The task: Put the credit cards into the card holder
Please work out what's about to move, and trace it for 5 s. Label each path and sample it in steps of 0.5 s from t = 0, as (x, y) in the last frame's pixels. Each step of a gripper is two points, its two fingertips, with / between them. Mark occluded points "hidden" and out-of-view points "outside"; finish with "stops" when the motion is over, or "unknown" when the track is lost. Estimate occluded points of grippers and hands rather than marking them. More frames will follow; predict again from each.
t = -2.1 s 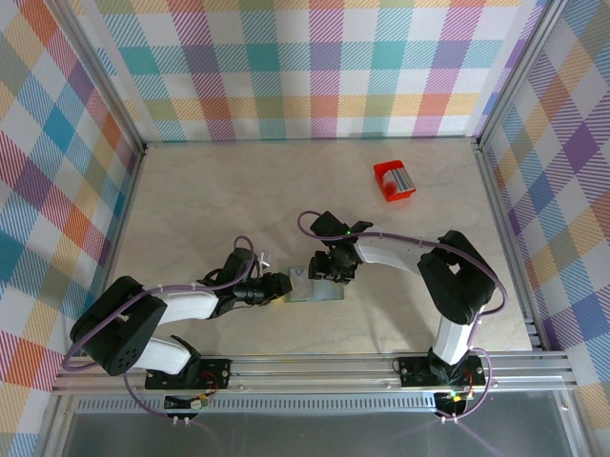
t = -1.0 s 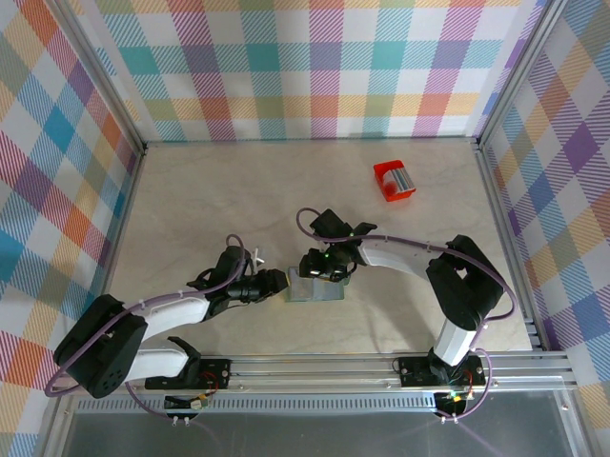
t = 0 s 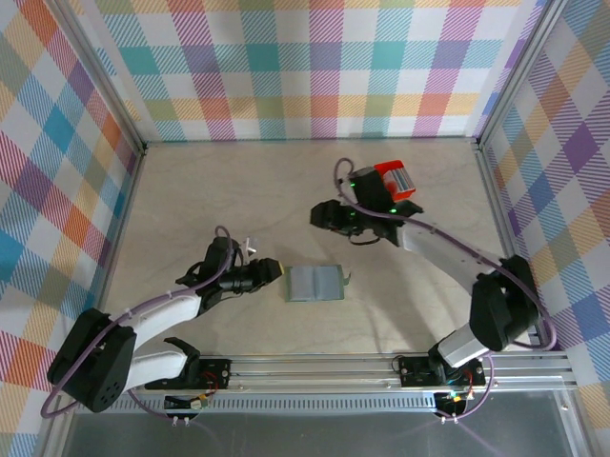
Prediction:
white credit card with red circles: (390, 184) hidden hidden (390, 184) (391, 184) (393, 182) (394, 180) (391, 180) (379, 184) (368, 189) (364, 193)
red tray with cards: (395, 181) (395, 181) (395, 181) (395, 181) (395, 181) (397, 180) (400, 178) (397, 179) (386, 184) (377, 190) (377, 190)
robot's left gripper: (275, 274)/(282, 270) (290, 242)/(301, 237) (300, 232)/(313, 223) (300, 228)/(317, 216) (299, 229)/(317, 217) (299, 229)/(317, 217) (299, 229)/(317, 217) (300, 229)/(316, 217) (297, 231)/(313, 220) (294, 229)/(309, 218) (302, 211)/(312, 201)
robot's right gripper: (312, 220)/(324, 222) (379, 194)/(393, 198) (385, 187)/(401, 187) (389, 182)/(405, 177) (391, 184)/(408, 177) (396, 178)/(407, 173) (400, 173)/(401, 172) (393, 173)/(393, 173) (380, 179)/(380, 179) (380, 178)/(380, 178) (378, 188)/(378, 188)

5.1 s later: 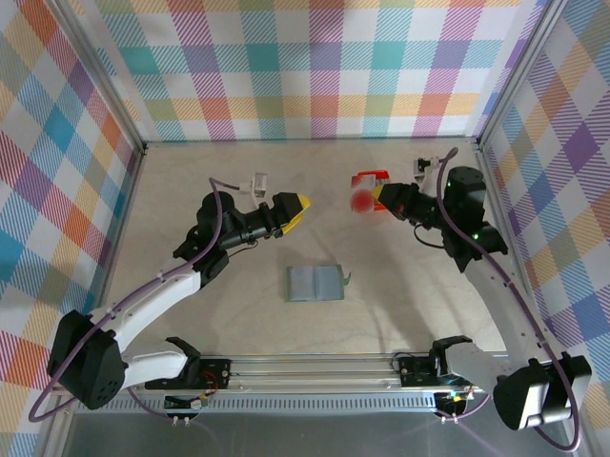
white credit card with red circles: (363, 193) (340, 198) (332, 197) (326, 200) (325, 203) (324, 204) (325, 208) (326, 229) (322, 270) (321, 281) (321, 283)
robot's left gripper: (301, 213)/(309, 202) (302, 210)/(304, 198) (311, 207)/(312, 197) (316, 206)/(316, 201) (315, 202)/(315, 202) (315, 204)/(315, 204) (314, 211)/(315, 201) (289, 225)/(292, 214) (279, 263)/(287, 253) (273, 283)/(283, 273) (275, 284)/(286, 275)
robot's right gripper: (374, 192)/(374, 192) (353, 195)/(353, 195) (344, 194)/(344, 194) (338, 196)/(338, 196) (337, 202)/(341, 207) (334, 215)/(337, 218) (334, 215)/(334, 215) (336, 240)/(336, 240) (329, 279)/(329, 279) (329, 289)/(329, 289) (328, 290)/(328, 290)

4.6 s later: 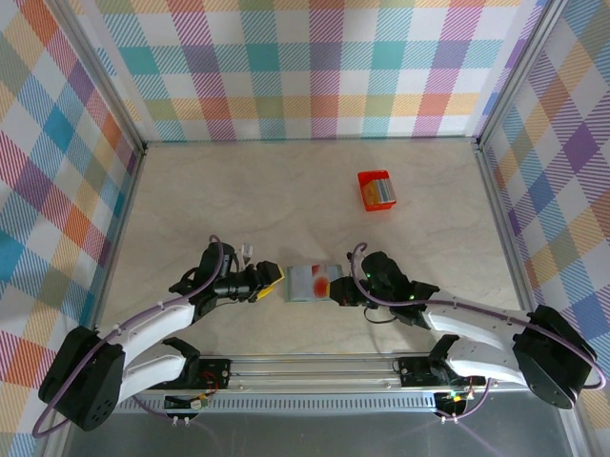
robot's left gripper: (273, 284)/(283, 275) (275, 285)/(286, 276) (280, 286)/(290, 278) (289, 282)/(299, 275) (292, 281)/(302, 274) (291, 282)/(300, 276) (288, 286)/(298, 280) (290, 292)/(300, 286) (291, 285)/(301, 280) stops

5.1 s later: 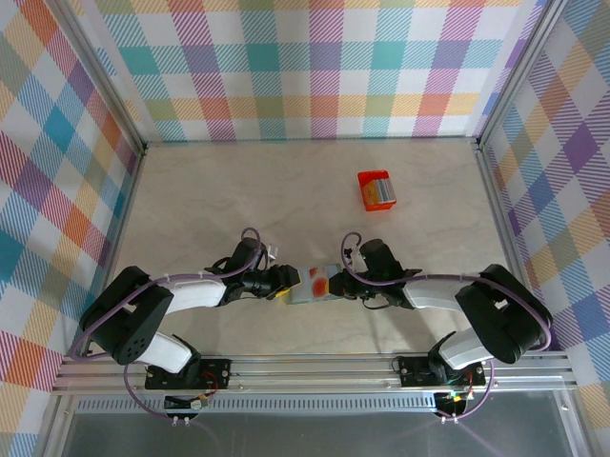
robot's right gripper: (327, 288)/(327, 288) (326, 288)/(326, 288) (325, 289)/(325, 289) (324, 291)/(324, 291) (323, 293)/(323, 293) (320, 293)/(320, 293) (317, 290)/(326, 292) (333, 279)/(343, 281) (332, 275)/(339, 276) (322, 282)/(329, 282) (318, 285)/(327, 284)

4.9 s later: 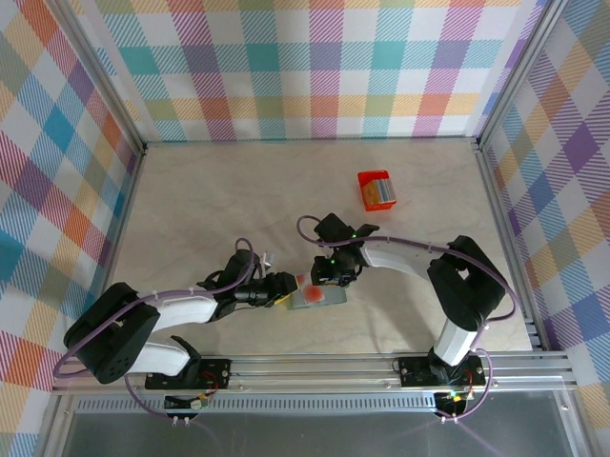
robot's left gripper: (289, 292)/(299, 287) (289, 294)/(299, 288) (290, 293)/(299, 288) (290, 293)/(299, 288) (291, 293)/(299, 288) (291, 293)/(299, 288) (291, 293)/(299, 288) (291, 293)/(298, 288) (289, 284)/(297, 280) (283, 278)/(291, 272) (285, 279)/(294, 273)
robot's right gripper: (318, 283)/(326, 283) (316, 288)/(324, 288) (313, 292)/(321, 292) (311, 287)/(317, 287) (316, 285)/(320, 285) (313, 288)/(319, 288) (309, 288)/(315, 288) (306, 287)/(314, 287) (317, 269)/(327, 269) (323, 268)/(334, 268) (325, 267)/(336, 268)

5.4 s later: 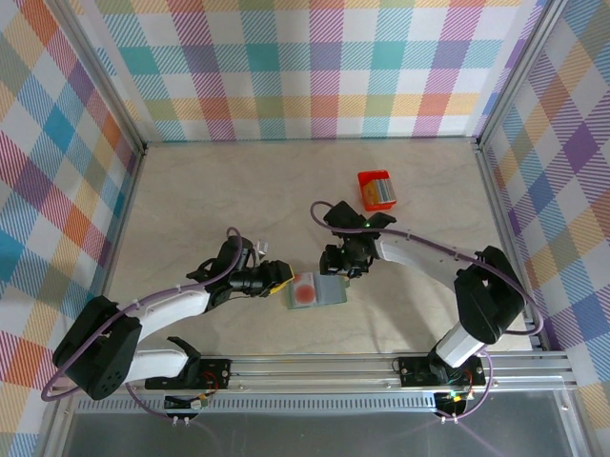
robot's left gripper: (285, 281)/(293, 275) (283, 283)/(292, 277) (286, 285)/(295, 280) (285, 289)/(295, 283) (283, 294)/(293, 288) stops
robot's right gripper: (327, 273)/(341, 273) (326, 290)/(341, 288) (325, 288)/(341, 287) (323, 288)/(340, 286) (322, 287)/(338, 287) (314, 286)/(328, 287) (309, 285)/(322, 286) (318, 277)/(331, 278) (322, 283)/(339, 283) (320, 284)/(335, 284) (315, 284)/(328, 284)

